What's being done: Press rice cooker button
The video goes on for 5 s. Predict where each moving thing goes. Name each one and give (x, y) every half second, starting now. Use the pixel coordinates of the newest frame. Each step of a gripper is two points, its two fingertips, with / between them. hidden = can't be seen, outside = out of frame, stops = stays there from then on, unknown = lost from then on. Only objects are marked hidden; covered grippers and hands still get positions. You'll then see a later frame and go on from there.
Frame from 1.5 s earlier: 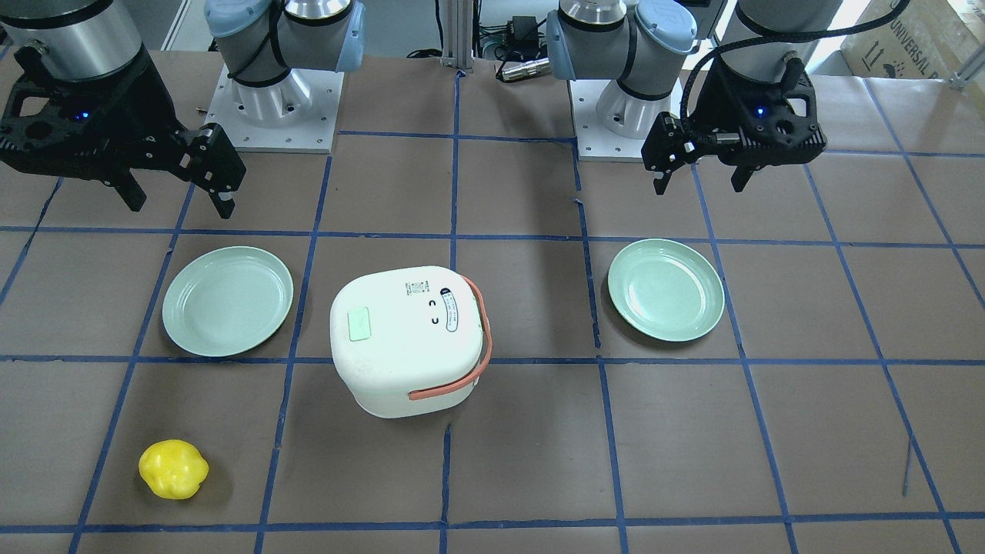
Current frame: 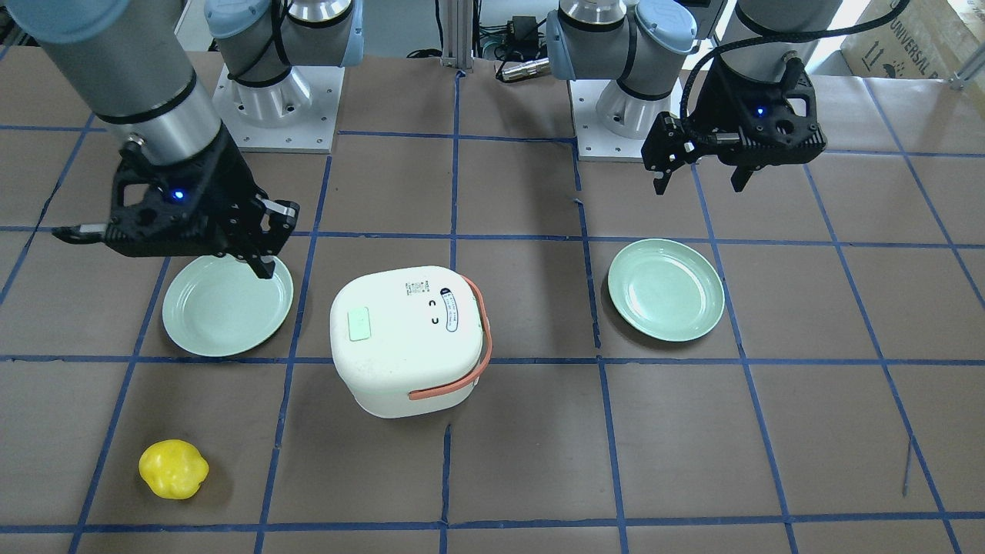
robot's right gripper: (264, 271)/(263, 271) (315, 335)/(315, 335) (339, 351)/(338, 351) (342, 346)/(342, 346) (347, 338)/(347, 338) (352, 331)/(352, 331) (353, 326)/(353, 326) (354, 325)/(354, 325) (354, 328)/(354, 328) (354, 329)/(353, 329) (360, 319)/(334, 320)

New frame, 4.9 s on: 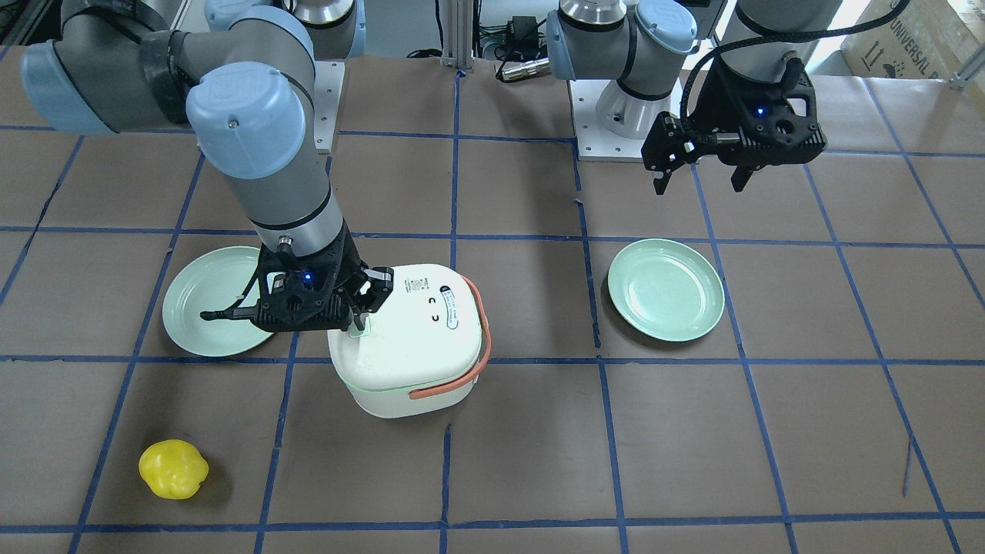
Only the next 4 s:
white rice cooker lid: (406, 325) (413, 305) (442, 289) (466, 277) stops
robot's right gripper: (355, 324)/(345, 325) (365, 284)/(298, 287) (322, 224)/(237, 225) (255, 213)/(168, 208) (248, 231)/(163, 225) (243, 238)/(157, 232) (244, 240)/(158, 234) (251, 230)/(169, 223) (254, 224)/(175, 216)

